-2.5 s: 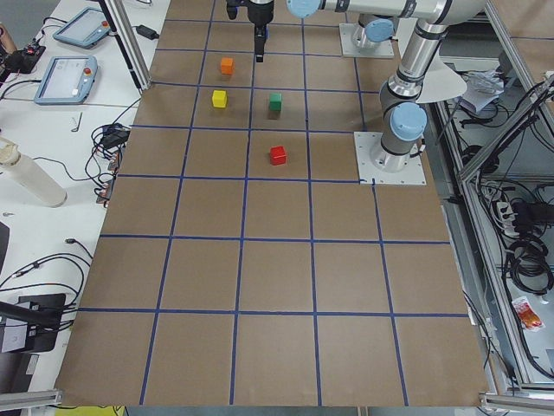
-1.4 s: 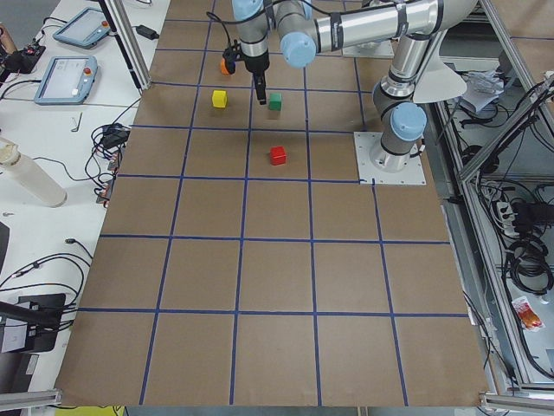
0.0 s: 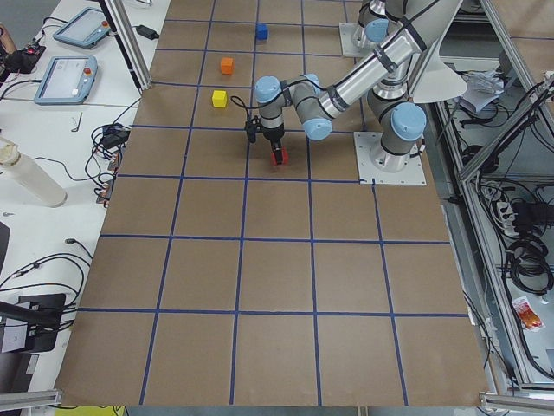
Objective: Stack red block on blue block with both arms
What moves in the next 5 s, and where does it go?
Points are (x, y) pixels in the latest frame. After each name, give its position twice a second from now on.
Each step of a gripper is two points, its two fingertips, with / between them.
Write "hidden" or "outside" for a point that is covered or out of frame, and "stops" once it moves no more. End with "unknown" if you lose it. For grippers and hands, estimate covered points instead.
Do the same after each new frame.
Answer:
red block: (278, 155) (277, 154) (275, 152) (273, 144) (268, 118) (264, 93) (260, 83) stops
robot's left gripper: (280, 164)/(276, 147) (280, 164)/(277, 148) (280, 162)/(277, 151) (273, 147)/(272, 137) (259, 101)/(261, 91) (260, 81)/(262, 73) (260, 87)/(262, 78) (258, 86)/(260, 75) (245, 84)/(250, 68) (253, 81)/(258, 64) (259, 69)/(261, 52)

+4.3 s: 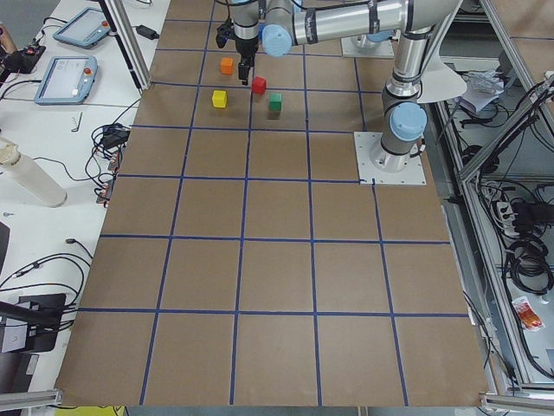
red block: (259, 86) (259, 86) (259, 86) (259, 86) (259, 86) (259, 86) (259, 86) (259, 86) (256, 77) (252, 62) hidden
robot's left gripper: (246, 85)/(252, 68) (258, 75)/(262, 58) (259, 66)/(259, 48) stops
robot's right gripper: outside outside (253, 3)/outside (248, 26)/(256, 16) (249, 49)/(257, 39) (249, 70)/(258, 60) (254, 83)/(262, 72) (257, 89)/(264, 78) (259, 89)/(263, 82) (252, 71)/(257, 65) (247, 41)/(252, 35)

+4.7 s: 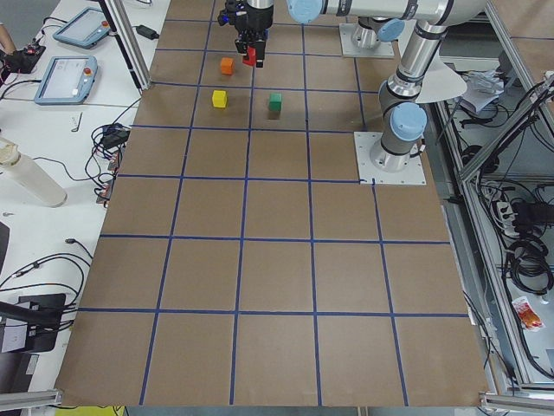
robot's right gripper: (249, 62)/(254, 55) (247, 31)/(252, 25) (253, 12)/(254, 6) (256, 12)/(255, 6) (259, 21)/(257, 15) (261, 24)/(260, 18) (263, 25)/(261, 19) (263, 25)/(261, 19) (264, 26)/(262, 19) (265, 25)/(263, 16) (263, 10)/outside

